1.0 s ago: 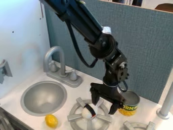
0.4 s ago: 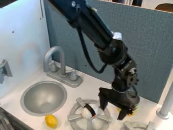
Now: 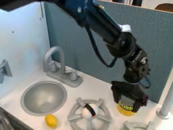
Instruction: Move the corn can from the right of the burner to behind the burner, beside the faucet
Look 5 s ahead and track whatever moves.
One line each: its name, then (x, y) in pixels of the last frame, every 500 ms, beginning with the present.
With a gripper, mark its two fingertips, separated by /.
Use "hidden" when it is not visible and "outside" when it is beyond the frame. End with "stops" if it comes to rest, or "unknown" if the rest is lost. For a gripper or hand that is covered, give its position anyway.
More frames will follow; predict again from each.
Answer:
corn can: (128, 103) (128, 103) (128, 103) (128, 103) (125, 102) (119, 100) (111, 94) (102, 89) (91, 84) stops
black robot gripper: (117, 103)/(134, 112) (127, 105)/(144, 115) (127, 107)/(143, 117) (131, 105)/(145, 115) (125, 100)/(138, 111) (116, 95)/(129, 106) (108, 89)/(120, 100) (98, 84)/(110, 94) (87, 79)/(98, 88) (91, 81)/(104, 90) (95, 84)/(108, 95)

